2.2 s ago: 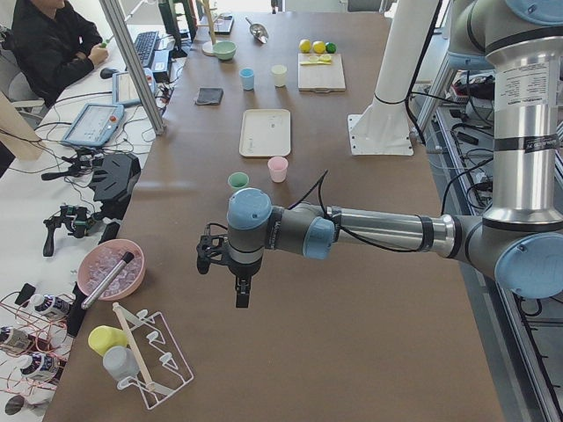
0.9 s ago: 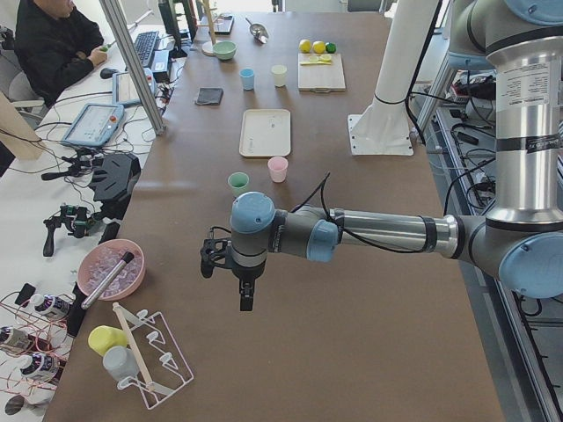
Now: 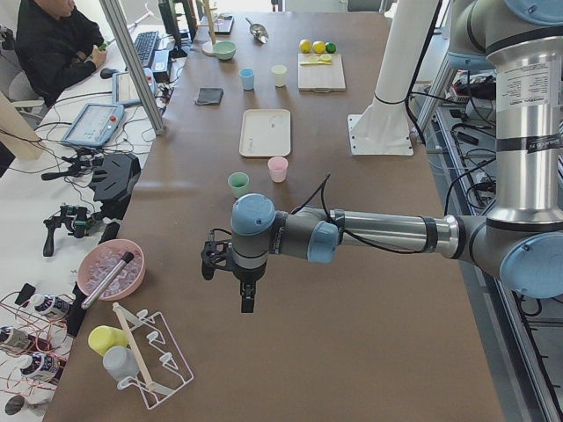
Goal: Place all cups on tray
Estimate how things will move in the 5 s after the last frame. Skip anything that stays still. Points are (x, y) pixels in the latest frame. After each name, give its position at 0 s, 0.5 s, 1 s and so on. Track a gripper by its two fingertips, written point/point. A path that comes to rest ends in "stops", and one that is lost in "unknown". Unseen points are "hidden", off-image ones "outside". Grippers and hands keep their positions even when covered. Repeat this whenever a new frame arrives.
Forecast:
cream cup: (279, 76) (279, 76) (279, 76) (279, 76) (279, 76) (279, 76) (279, 76) (280, 75) (280, 80) (278, 92) (275, 104)
robot's left gripper: (246, 308)/(247, 276) (245, 304)/(246, 273) (233, 292)/(238, 261) (228, 288)/(235, 258) (228, 287)/(235, 257) (229, 288)/(235, 257) (228, 287)/(235, 257) (227, 287)/(234, 257) (226, 286)/(233, 256) (223, 283)/(229, 253) (220, 276)/(226, 247)
robot's right gripper: (276, 12)/(278, 5) (275, 11)/(277, 5) (273, 15)/(273, 8) (269, 37)/(269, 30) (276, 63)/(276, 55) (280, 69)/(280, 61) (281, 71)/(281, 64) (282, 73)/(282, 71) (280, 69)/(280, 69) (275, 79)/(275, 79) (276, 98)/(276, 98)

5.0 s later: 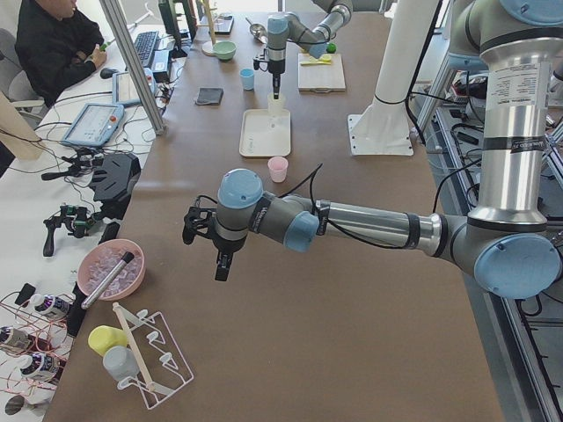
pink cup: (278, 169) (278, 169) (278, 169) (278, 169) (278, 169) (278, 169) (278, 169) (277, 166) (274, 152) (272, 138) (270, 132)
robot's left gripper: (220, 276)/(226, 246) (225, 242)/(228, 215) (244, 206)/(244, 181) (255, 193)/(255, 170) (273, 185)/(271, 164) (276, 177)/(274, 158) (278, 180)/(277, 165) (278, 172)/(278, 172) (277, 157)/(277, 157) (272, 138)/(272, 137) (273, 140)/(273, 140)
robot's right gripper: (276, 99)/(276, 99) (279, 106)/(279, 105) (279, 107)/(279, 106) (278, 107)/(278, 102) (267, 93)/(270, 85) (259, 80)/(262, 72) (256, 76)/(259, 68) (255, 72)/(257, 63) (254, 66)/(255, 57) (254, 63)/(255, 54) (255, 61)/(256, 52)

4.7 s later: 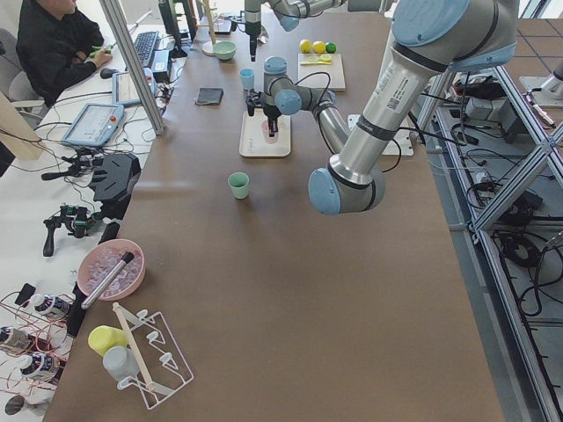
robot's left gripper: (272, 137)/(272, 137) (272, 142)/(272, 142) (273, 143)/(272, 136) (277, 140)/(276, 124) (277, 137)/(276, 121) (271, 134)/(270, 118) (258, 137)/(259, 120) (242, 143)/(246, 126) (228, 161)/(234, 144) (225, 168)/(232, 151) (224, 172)/(231, 155)
robot's right gripper: (255, 62)/(255, 52) (255, 61)/(256, 52) (256, 61)/(256, 51) (255, 62)/(256, 53) (251, 70)/(252, 61) (252, 77)/(252, 69) (252, 79)/(252, 77) (248, 82)/(248, 81) (251, 96)/(251, 96) (253, 105)/(253, 104) (251, 105)/(253, 98)

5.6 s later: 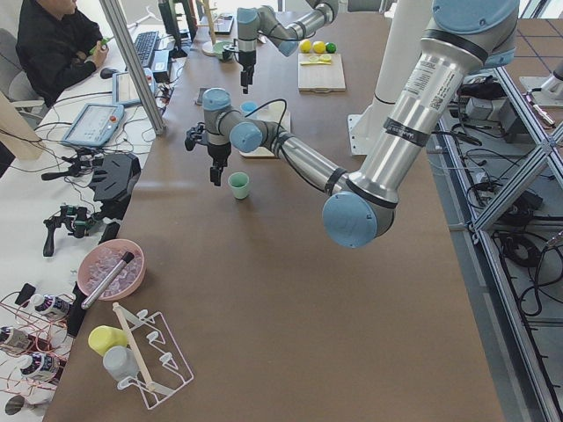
green cup: (238, 186) (238, 186) (238, 184) (235, 169) (238, 149) (245, 134) (247, 136) stops
robot's left gripper: (221, 189)/(227, 172) (234, 198)/(239, 181) (238, 195)/(241, 187) (234, 180)/(234, 180) (232, 149)/(233, 148) (250, 137)/(250, 137) (251, 140)/(251, 139) (249, 143)/(249, 142) (242, 141)/(242, 128) (228, 150)/(233, 132) (206, 202)/(218, 182)
robot's right gripper: (245, 88)/(250, 80) (240, 78)/(245, 70) (238, 72)/(244, 64) (242, 63)/(247, 56) (248, 47)/(251, 39) (250, 43)/(252, 35) (250, 43)/(253, 35) (250, 43)/(253, 35) (250, 43)/(253, 34) (255, 35)/(256, 26) (268, 22)/(268, 14)

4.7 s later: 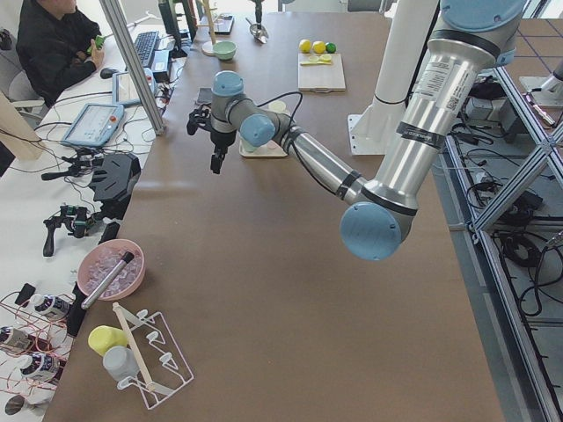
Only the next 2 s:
robot's left gripper: (217, 171)/(225, 153) (201, 235)/(216, 213) (211, 277)/(224, 252) (220, 288)/(229, 259) (222, 291)/(230, 262)
robot's right gripper: (261, 30)/(261, 22) (274, 15)/(276, 8) (280, 9)/(280, 2) stops

